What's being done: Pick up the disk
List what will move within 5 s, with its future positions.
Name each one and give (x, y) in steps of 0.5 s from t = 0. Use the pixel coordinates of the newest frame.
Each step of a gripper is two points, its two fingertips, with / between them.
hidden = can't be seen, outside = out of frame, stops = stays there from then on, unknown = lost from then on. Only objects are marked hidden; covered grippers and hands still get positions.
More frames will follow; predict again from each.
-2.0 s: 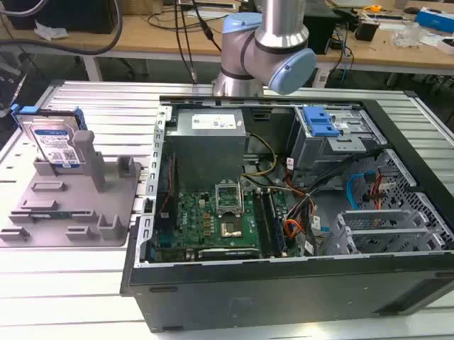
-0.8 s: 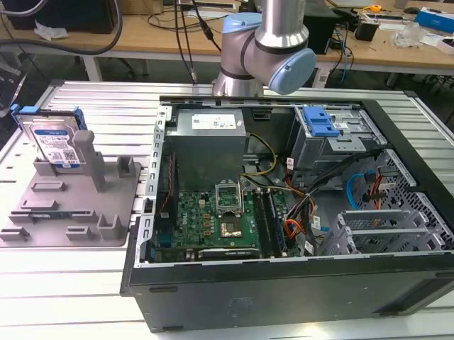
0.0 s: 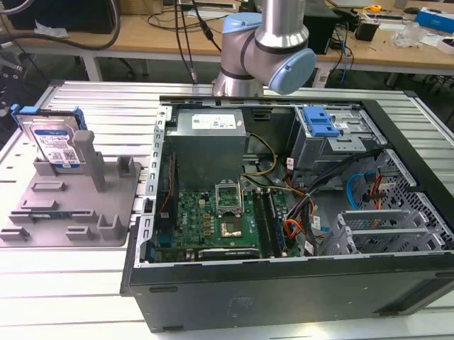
black two-finger gripper: (3, 113)/(25, 118) (5, 115)/(25, 117) (13, 121)/(19, 114) (21, 126)/(14, 110) (21, 126)/(16, 110) (21, 127)/(18, 110) (20, 127)/(20, 110) (19, 126)/(21, 110) (17, 126)/(22, 110) (15, 125)/(23, 110) (14, 124)/(23, 110)

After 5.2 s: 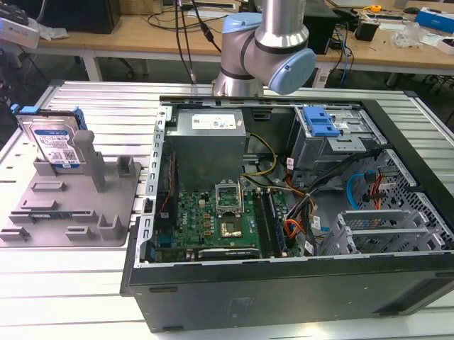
black two-finger gripper: (13, 123)/(23, 110) (13, 123)/(24, 109) (14, 120)/(26, 106) (15, 117)/(28, 103) (17, 113)/(31, 98) (18, 108)/(32, 93) (17, 106)/(31, 91) (15, 108)/(28, 93) (16, 110)/(29, 95) (18, 114)/(32, 99) (22, 118)/(35, 103)

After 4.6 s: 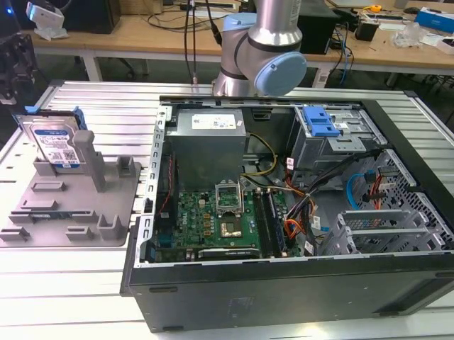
black two-finger gripper: (19, 115)/(33, 100) (22, 119)/(35, 103) (24, 122)/(37, 106) (26, 125)/(39, 109) (27, 127)/(40, 111) (29, 129)/(41, 113) (29, 130)/(41, 114) stops

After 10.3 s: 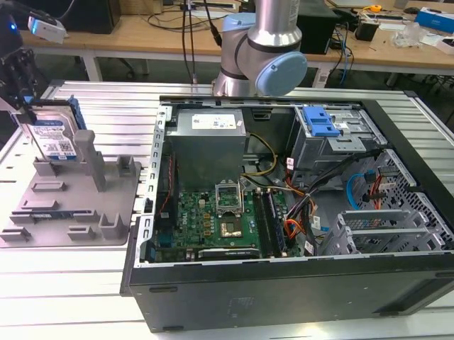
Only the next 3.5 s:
hard disk in blue caddy: (52, 131) (48, 121) (44, 110) (40, 100) (35, 86) (27, 69) (21, 54) (17, 45)
black two-finger gripper: (29, 123)/(35, 113) (22, 111)/(28, 100) (16, 98)/(22, 87) (9, 86)/(15, 75) (4, 70)/(8, 59) (0, 48)/(0, 37) (0, 30)/(0, 19) (0, 20)/(0, 8)

